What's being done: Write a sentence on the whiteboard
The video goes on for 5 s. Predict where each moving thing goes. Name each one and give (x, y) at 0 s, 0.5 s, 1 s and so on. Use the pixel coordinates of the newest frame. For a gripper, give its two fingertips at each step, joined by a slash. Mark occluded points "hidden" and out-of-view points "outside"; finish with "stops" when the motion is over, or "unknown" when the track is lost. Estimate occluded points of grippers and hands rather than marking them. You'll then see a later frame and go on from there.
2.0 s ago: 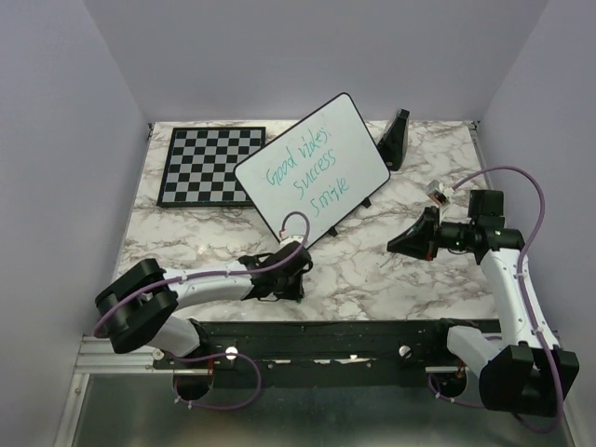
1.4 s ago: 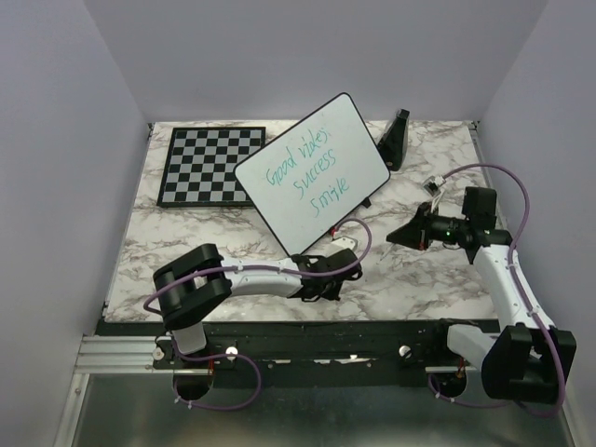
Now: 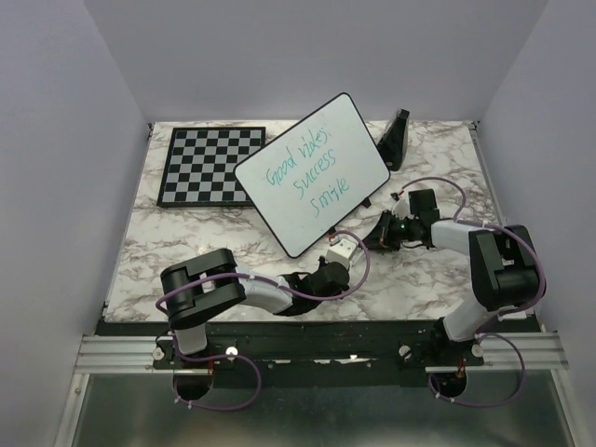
white marker pen: (370, 248) (367, 246) (367, 246) (365, 248) (363, 249) (362, 250) (360, 250) (359, 250) stops
robot's right gripper: (360, 245)/(361, 246) (356, 244)/(357, 244) (355, 248)/(356, 248) (354, 249)/(354, 250) (352, 253)/(353, 253) (348, 254)/(349, 255) (346, 256)/(347, 256) (345, 254)/(345, 255) (344, 256)/(345, 257) (339, 258)/(340, 259) (339, 258)/(339, 259)

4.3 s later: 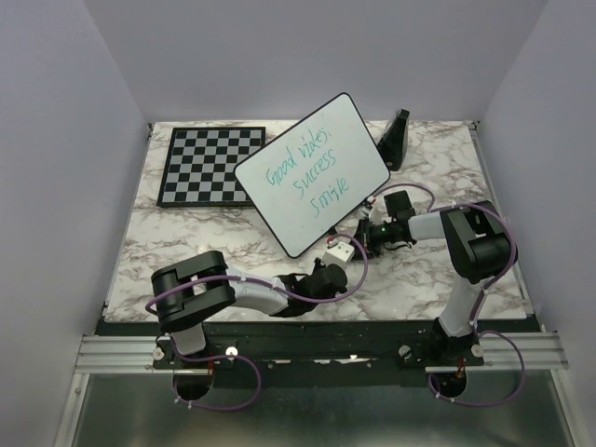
robot's left gripper: (334, 279)/(335, 280) (333, 277)/(336, 279) (332, 274)/(334, 275) (331, 273)/(333, 275) (330, 270)/(333, 272) (333, 264)/(337, 266) (329, 257)/(339, 262) (323, 262)/(334, 267) (329, 273)/(339, 279) (337, 276)/(337, 276) (340, 269)/(340, 269)

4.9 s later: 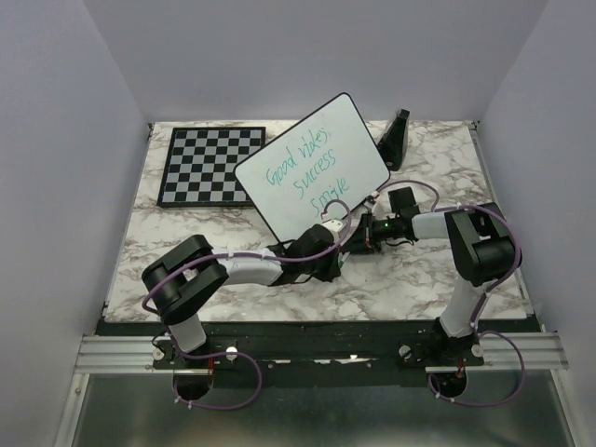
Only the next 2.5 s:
white marker pen: (349, 250) (347, 247) (367, 254) stops
green marker cap: (340, 264) (341, 261) (360, 268) stops
robot's left gripper: (339, 271)/(339, 271) (340, 267)/(340, 267) (341, 241)/(353, 250) (267, 228)/(292, 237) (192, 199)/(223, 193) (183, 206)/(212, 200)
robot's right gripper: (340, 251)/(341, 252) (341, 247)/(342, 247) (361, 249)/(366, 251) (371, 240)/(389, 243) (405, 206)/(433, 189) (436, 176)/(472, 175)

